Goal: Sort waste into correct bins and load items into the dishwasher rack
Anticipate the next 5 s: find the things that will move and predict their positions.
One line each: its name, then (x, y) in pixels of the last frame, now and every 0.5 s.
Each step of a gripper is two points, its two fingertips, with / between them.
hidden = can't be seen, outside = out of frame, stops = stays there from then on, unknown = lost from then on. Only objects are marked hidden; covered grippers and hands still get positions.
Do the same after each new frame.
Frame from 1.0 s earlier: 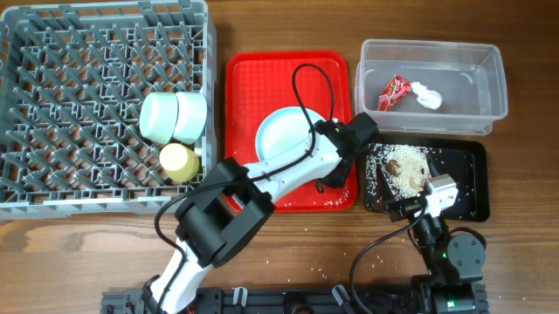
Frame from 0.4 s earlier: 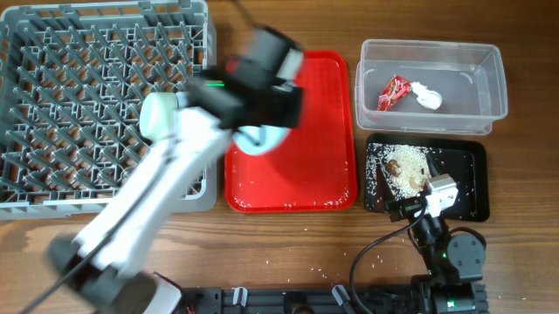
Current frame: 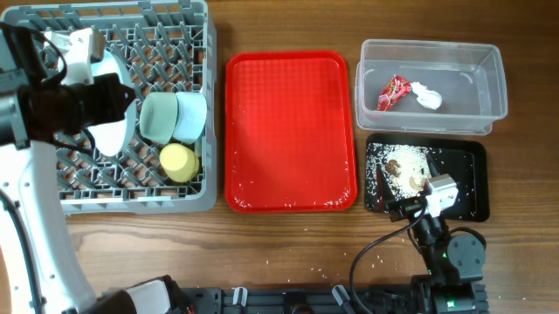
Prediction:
light blue plate: (110, 104) (130, 103) (126, 111) (122, 118) (120, 122) stops
robot's left gripper: (134, 95)/(134, 95) (144, 100)/(144, 100) (133, 106)/(138, 105) (134, 111)/(170, 109) (163, 189)/(214, 213) (216, 158)/(255, 210) (222, 183)/(257, 226) (210, 171)/(248, 202) stops

